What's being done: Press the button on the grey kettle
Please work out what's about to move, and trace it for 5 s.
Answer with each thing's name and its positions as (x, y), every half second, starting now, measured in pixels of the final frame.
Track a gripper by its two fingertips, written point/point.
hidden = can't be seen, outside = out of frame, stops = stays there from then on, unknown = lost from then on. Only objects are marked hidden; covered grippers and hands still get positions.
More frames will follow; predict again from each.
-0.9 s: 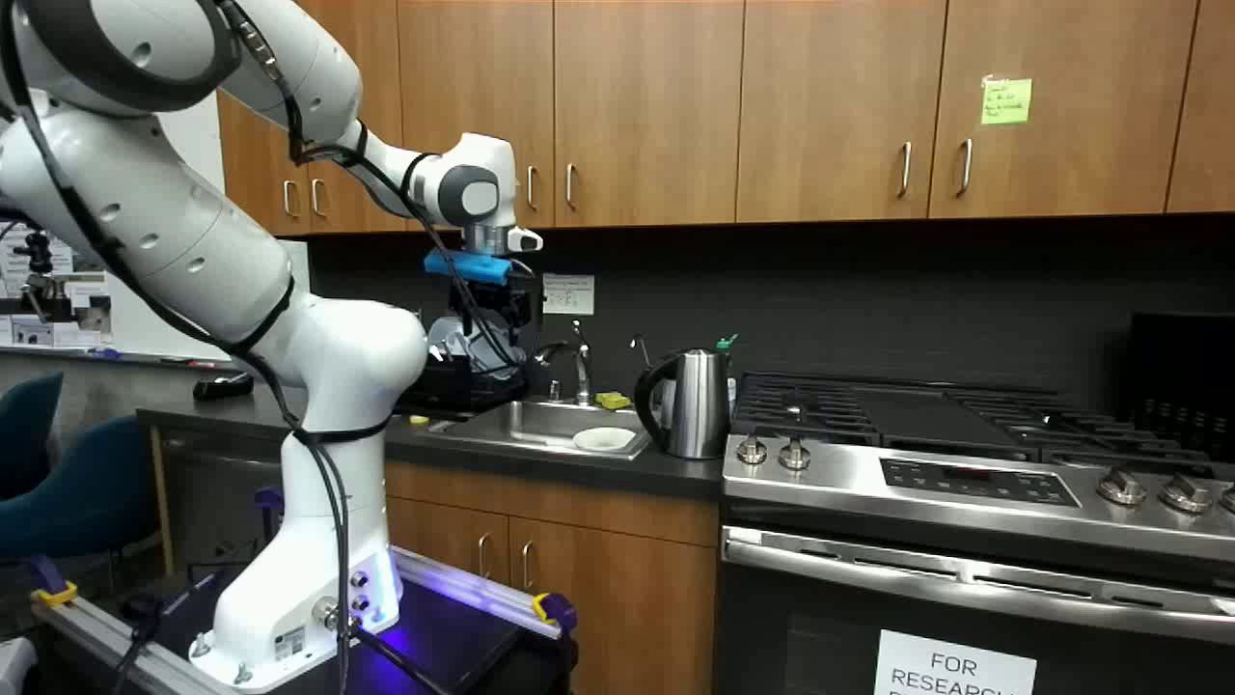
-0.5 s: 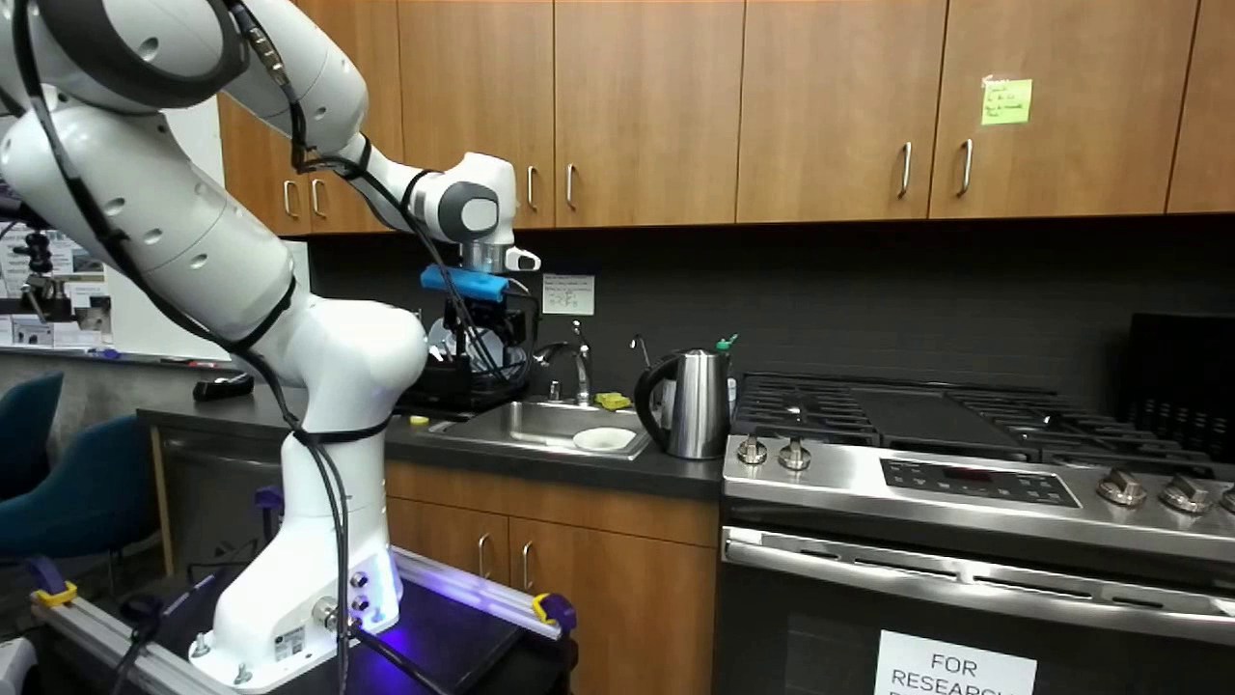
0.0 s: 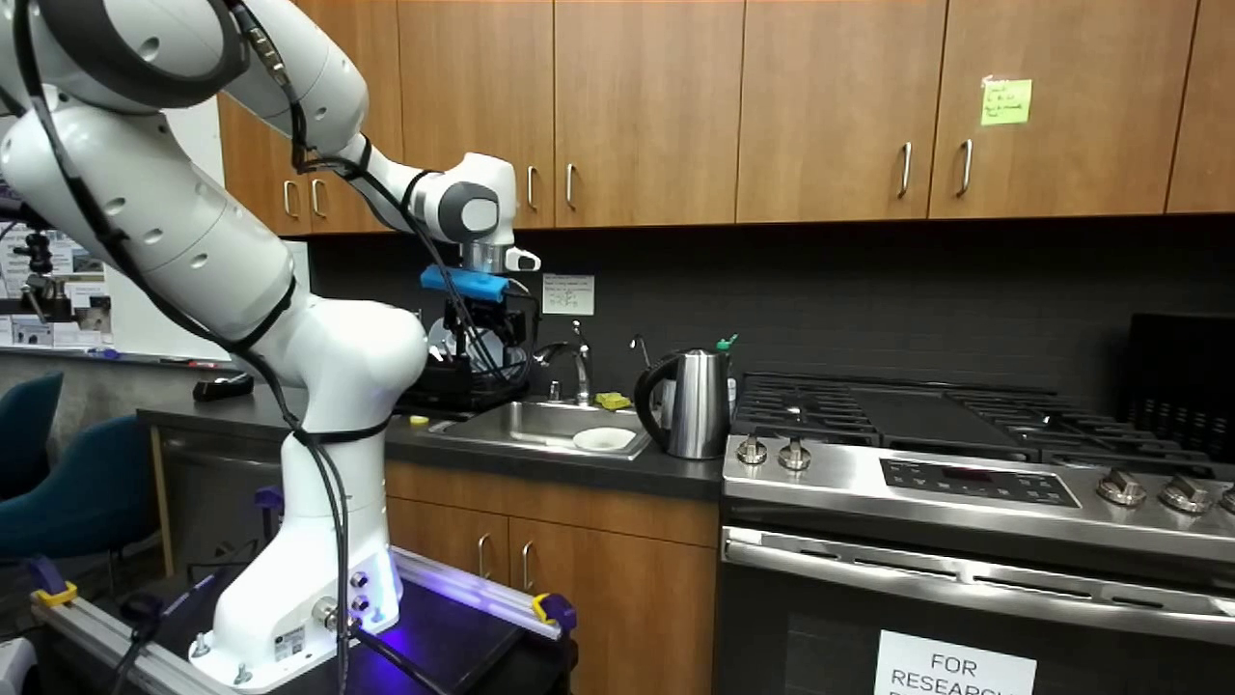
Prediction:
gripper: (506, 363)/(464, 353) (506, 362)/(465, 352) (522, 350)/(480, 345) (562, 348)/(529, 351) (558, 366)/(550, 366) (554, 373)/(554, 373) (577, 371)/(577, 371) (595, 353)/(595, 353) (599, 341)/(599, 341) (619, 337)/(619, 337) (625, 343)/(624, 343)

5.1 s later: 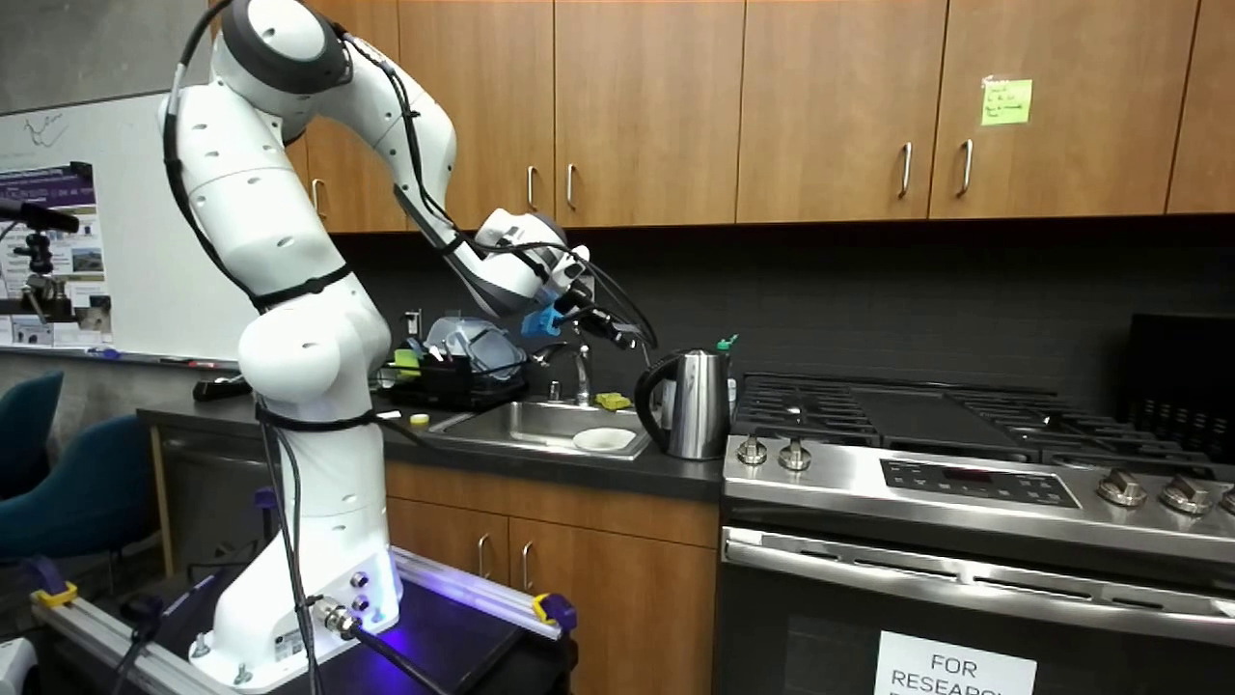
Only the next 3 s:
gripper: (625, 345)/(625, 345) (631, 352)/(631, 352) (640, 366)/(640, 366) (647, 373)/(647, 373) (649, 368)/(649, 368) stops

